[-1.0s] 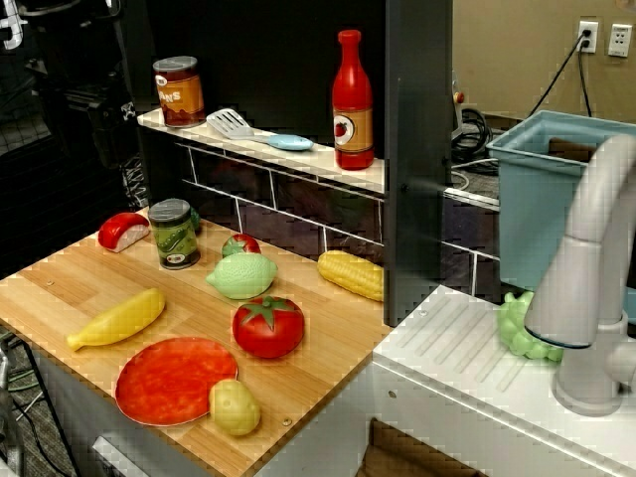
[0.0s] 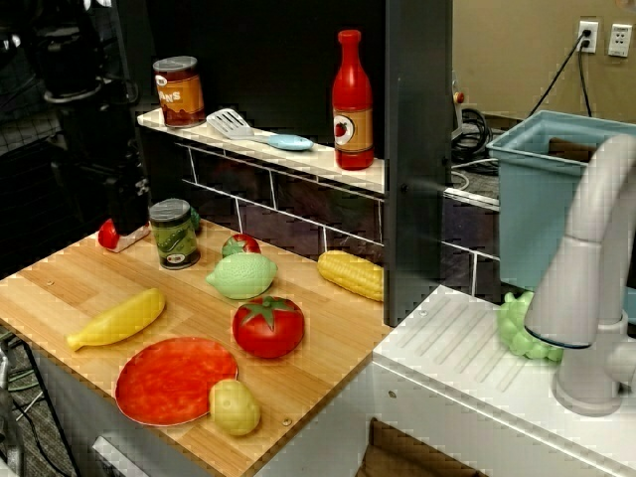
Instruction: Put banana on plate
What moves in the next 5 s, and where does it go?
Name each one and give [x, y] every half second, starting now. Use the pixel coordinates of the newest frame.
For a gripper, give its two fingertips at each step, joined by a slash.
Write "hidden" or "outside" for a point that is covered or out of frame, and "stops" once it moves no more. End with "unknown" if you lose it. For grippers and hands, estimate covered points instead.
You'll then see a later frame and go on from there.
yellow banana: [120, 321] [120, 321] [120, 321] [120, 321] [119, 321] [116, 318] [108, 307] [104, 265] [81, 295] [74, 343] [114, 337]
black robot gripper: [89, 221]/[126, 234] [73, 241]/[111, 255] [81, 253]/[120, 267] [97, 278]/[136, 292] [107, 298]/[145, 315] [108, 308]/[147, 327] [102, 296]/[140, 314] [103, 255]/[140, 272] [84, 284]/[122, 304] [79, 331]/[115, 355] [121, 326]/[159, 350]

